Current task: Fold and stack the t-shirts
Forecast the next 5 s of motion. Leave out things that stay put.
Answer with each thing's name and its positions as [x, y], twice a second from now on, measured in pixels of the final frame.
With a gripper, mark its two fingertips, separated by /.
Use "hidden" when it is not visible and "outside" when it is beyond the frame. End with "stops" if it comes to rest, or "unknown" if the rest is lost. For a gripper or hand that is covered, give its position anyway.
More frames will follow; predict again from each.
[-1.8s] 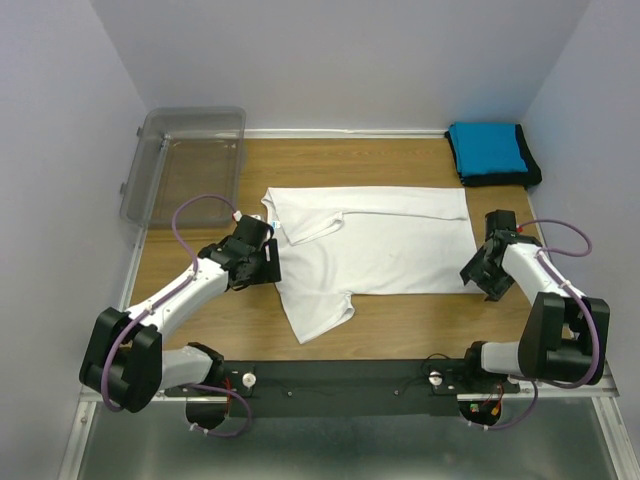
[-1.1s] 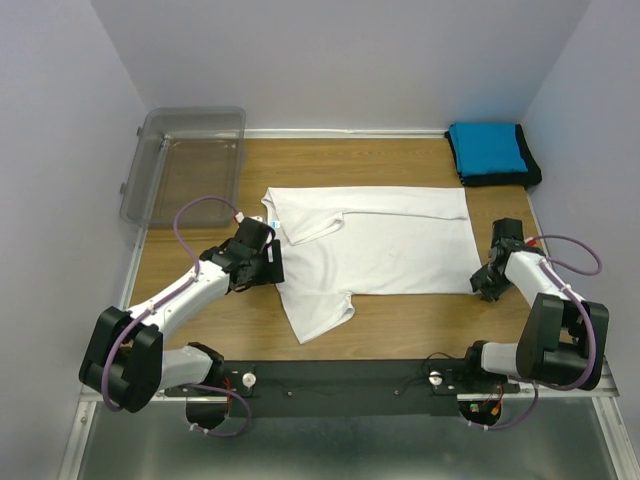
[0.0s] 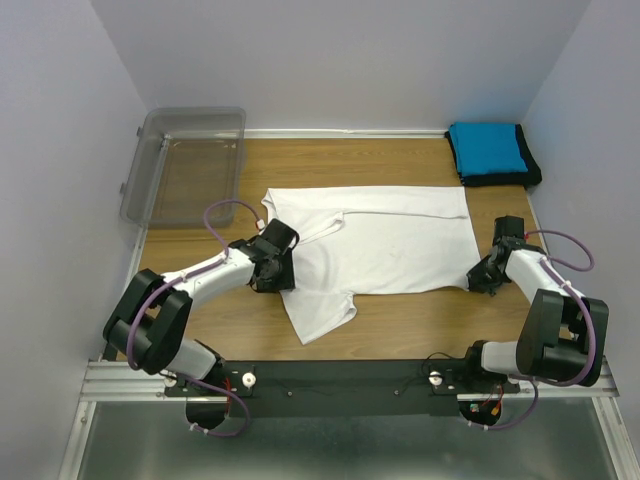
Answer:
white t-shirt: [364, 250] [364, 250] [364, 239] [362, 230] [360, 222] [358, 220] [356, 218] stops
robot's left gripper: [276, 290]/[291, 288] [286, 293]/[286, 293] [276, 269]/[276, 269] [270, 247]/[270, 247] [267, 229]/[267, 229] [269, 220]/[269, 220] [252, 209]/[277, 204] [267, 263]/[286, 260] [287, 261]/[291, 260] [295, 214]/[295, 214] [294, 195]/[294, 195]
robot's right gripper: [472, 288]/[472, 288] [472, 289]/[472, 289] [483, 268]/[483, 268] [473, 239]/[473, 239] [465, 228]/[465, 228] [463, 227]/[463, 227] [425, 201]/[441, 208] [347, 225]/[361, 229] [334, 229]/[347, 233] [342, 226]/[356, 230] [360, 229]/[375, 231]

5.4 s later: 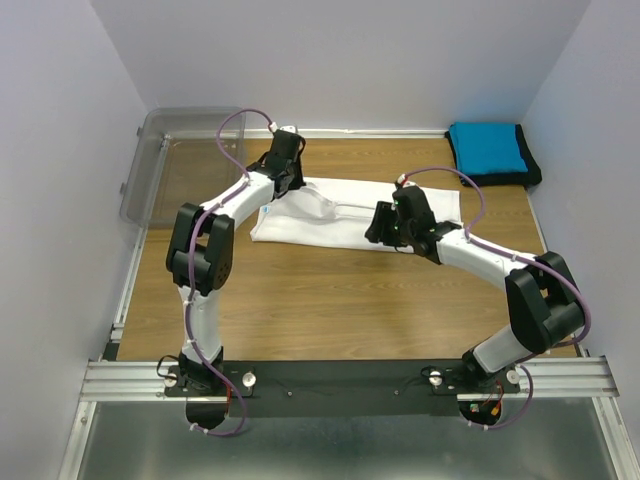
white t-shirt: [355, 215] [355, 214] [355, 213] [355, 214] [359, 216] [362, 222] [361, 226] [367, 228] [365, 238] [360, 245] [361, 247]
robot's left gripper: [296, 182]/[296, 182] [296, 181]/[296, 181] [285, 172]/[302, 168] [273, 187]/[286, 184] [270, 231]/[273, 230] [266, 232]/[278, 228] [290, 216]/[305, 213] [301, 209]/[314, 206] [305, 183]/[323, 183] [277, 149]/[297, 145] [276, 198]/[296, 195]
robot's right gripper: [366, 234]/[382, 236] [375, 238]/[392, 240] [402, 236]/[418, 242] [443, 233]/[450, 239] [454, 249]/[456, 252] [457, 267]/[460, 272] [410, 245]/[419, 248] [396, 262]/[407, 262] [339, 290]/[348, 287] [347, 205]/[355, 206] [321, 191]/[326, 193]

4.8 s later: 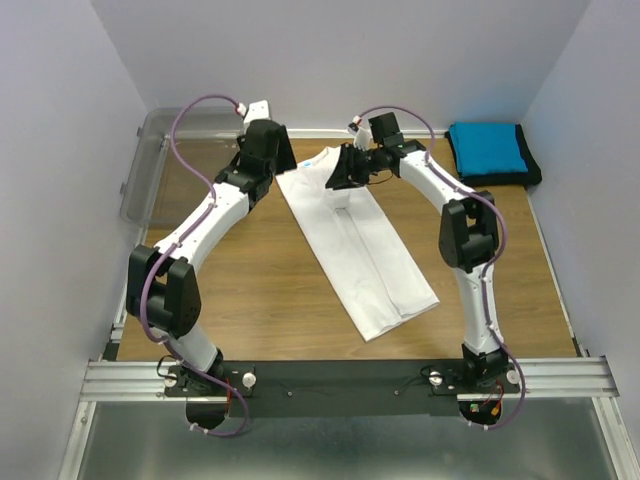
white t-shirt: [358, 245] [365, 249] [370, 251] [373, 252] [368, 247] [356, 235] stops
robot's left gripper: [267, 160]/[289, 155] [280, 222]/[300, 219] [284, 221]/[304, 218] [314, 205]/[325, 204] [322, 206]/[332, 206] [319, 182]/[331, 181] [304, 154]/[330, 151] [297, 248]/[325, 246] [308, 305]/[336, 301] [306, 314]/[332, 310] [308, 318]/[328, 316]
robot's right gripper: [326, 187]/[332, 189] [328, 215]/[332, 218] [343, 211]/[348, 214] [382, 237]/[390, 239] [376, 272]/[385, 272] [362, 255]/[371, 254] [377, 263]/[398, 264] [399, 304]/[421, 306] [399, 305]/[417, 307] [400, 308]/[412, 309] [401, 309]/[401, 309]

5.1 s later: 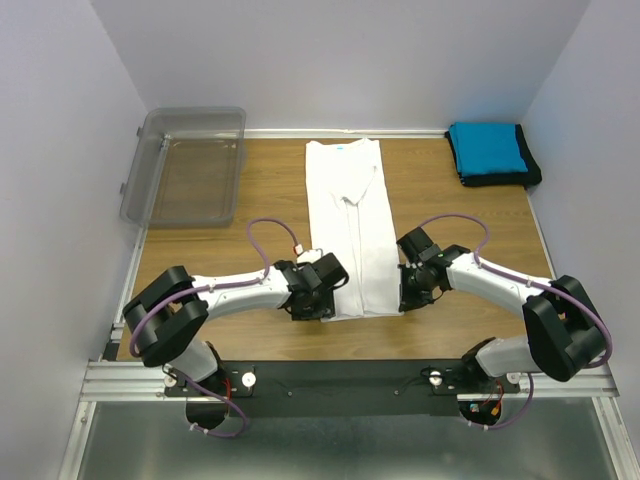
white t-shirt: [354, 232] [354, 232] [354, 232] [354, 232] [353, 233] [348, 212] [343, 193] [343, 188] [342, 185] stops
robot's left gripper: [310, 318]/[329, 316] [318, 319]/[333, 318] [316, 318]/[331, 317] [318, 318]/[329, 317] [325, 320]/[325, 320] [313, 265]/[313, 265] [305, 207]/[305, 207] [305, 196]/[305, 196] [304, 194]/[304, 194] [300, 195]/[300, 195] [292, 193]/[301, 192]
robot's right gripper: [401, 309]/[401, 309] [401, 309]/[401, 309] [401, 310]/[401, 310] [401, 310]/[401, 310] [400, 313]/[400, 313] [382, 263]/[382, 263] [380, 216]/[380, 216] [382, 208]/[382, 208] [382, 206]/[382, 206] [380, 200]/[380, 200] [380, 201]/[384, 201]

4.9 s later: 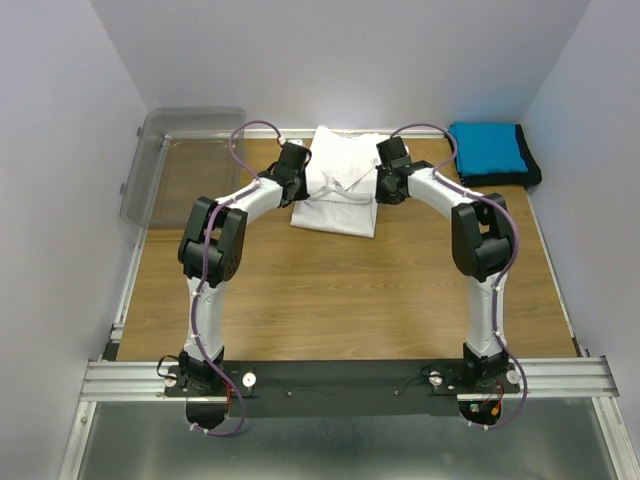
white t-shirt: [340, 182] [340, 182] [340, 182] [340, 182] [340, 183] [341, 184] [341, 186] [349, 212] [354, 226] stops
robot's left gripper: [296, 193]/[300, 193] [280, 179]/[302, 177] [276, 207]/[297, 205] [279, 218]/[298, 216] [284, 218]/[297, 216] [292, 222]/[296, 222] [294, 223]/[295, 223] [298, 249]/[298, 249] [310, 275]/[310, 275] stops
robot's right gripper: [380, 201]/[383, 201] [371, 190]/[381, 190] [371, 195]/[382, 194] [369, 231]/[379, 233] [370, 231]/[379, 234] [368, 232]/[376, 235] [369, 238]/[369, 238] [378, 265]/[378, 265] [391, 274]/[398, 276] [386, 244]/[404, 239] [384, 251]/[397, 238]

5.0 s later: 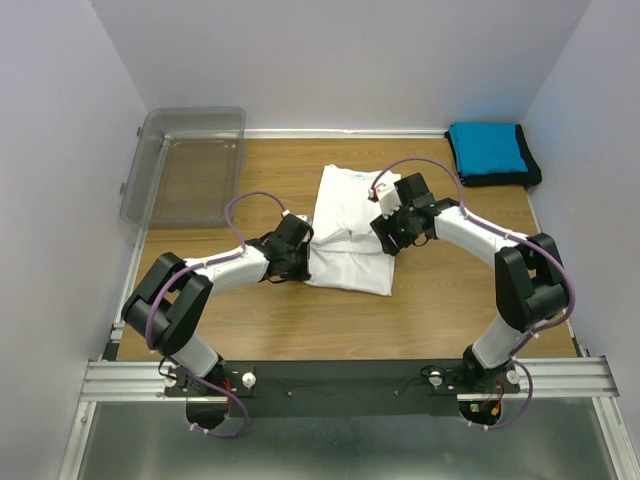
robot's left gripper: [309, 278]/[309, 278] [309, 278]/[309, 278] [309, 278]/[309, 278] [310, 279]/[310, 279] [310, 279]/[310, 279] [309, 279]/[310, 279] [284, 288]/[293, 287] [273, 281]/[282, 279] [273, 281]/[282, 279] [278, 276]/[287, 274] [317, 237]/[318, 237]
robot's right gripper: [384, 251]/[397, 239] [380, 254]/[390, 242] [389, 242]/[389, 242] [396, 239]/[396, 239] [391, 242]/[397, 236] [328, 241]/[342, 224] [327, 247]/[335, 235] [324, 253]/[324, 253] [333, 245]/[333, 245] [341, 213]/[341, 213] [370, 234]/[370, 234]

